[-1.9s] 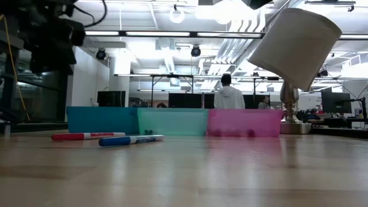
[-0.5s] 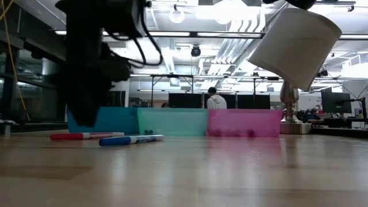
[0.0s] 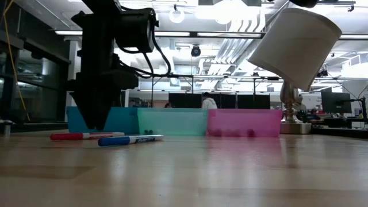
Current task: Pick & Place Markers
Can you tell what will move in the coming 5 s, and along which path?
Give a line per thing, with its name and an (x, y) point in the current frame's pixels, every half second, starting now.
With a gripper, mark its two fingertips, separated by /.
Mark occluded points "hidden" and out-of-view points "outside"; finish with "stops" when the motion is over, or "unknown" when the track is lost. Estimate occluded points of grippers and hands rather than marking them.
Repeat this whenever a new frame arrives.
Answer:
red-capped marker: (87, 136) (87, 136) (88, 136) (88, 136) (89, 136) (97, 129) (139, 97) (170, 80) (178, 100) (186, 121) (191, 133)
robot's left gripper: (93, 127)/(101, 127) (90, 143)/(96, 145) (88, 146)/(95, 148) (90, 147)/(93, 148) (91, 148)/(91, 148) (99, 135)/(100, 135) (150, 91)/(151, 91) (170, 78)/(171, 78) (180, 99)/(180, 99) (182, 108)/(185, 107) (183, 104)/(186, 103)

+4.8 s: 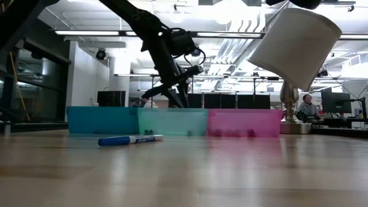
blue-capped marker: (131, 140) (131, 140) (131, 140) (131, 140) (131, 140) (131, 140) (131, 140) (131, 140) (134, 140) (132, 138) (160, 97)
robot's left gripper: (183, 108)/(186, 106) (175, 86)/(178, 85) (149, 83)/(160, 79) (147, 89)/(159, 85) (141, 112)/(155, 112) (144, 124)/(158, 125) (138, 146)/(153, 148) (142, 149)/(151, 150) (147, 150)/(147, 150) (149, 138)/(149, 138) (169, 98)/(169, 98)
robot's right gripper: (269, 0)/(269, 0) (270, 0)/(270, 0) (269, 0)/(269, 0) outside outside outside outside outside outside (275, 6)/(275, 6) (279, 12)/(279, 12)

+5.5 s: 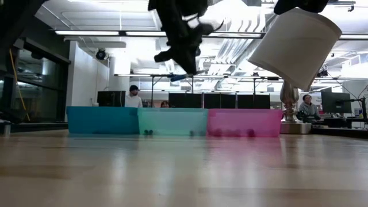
blue-capped marker: (188, 75) (182, 97) (184, 114) (183, 124) (183, 133) stops
robot's left gripper: (191, 73)/(191, 73) (182, 96)/(182, 96) (182, 104)/(189, 101) (184, 90)/(191, 86) (196, 65)/(203, 59) (175, 61)/(179, 51) (139, 37)/(137, 24) (110, 50)/(107, 38) (95, 41)/(89, 28) (94, 37)/(89, 24) (95, 38)/(89, 24)
robot's right gripper: (278, 10)/(278, 10) (274, 11)/(274, 11) (279, 17)/(279, 17) (281, 11)/(281, 11) (300, 5)/(300, 5) outside (294, 15)/(294, 15) (294, 37)/(294, 37) (287, 50)/(287, 50) (273, 39)/(273, 39) (284, 25)/(284, 25)

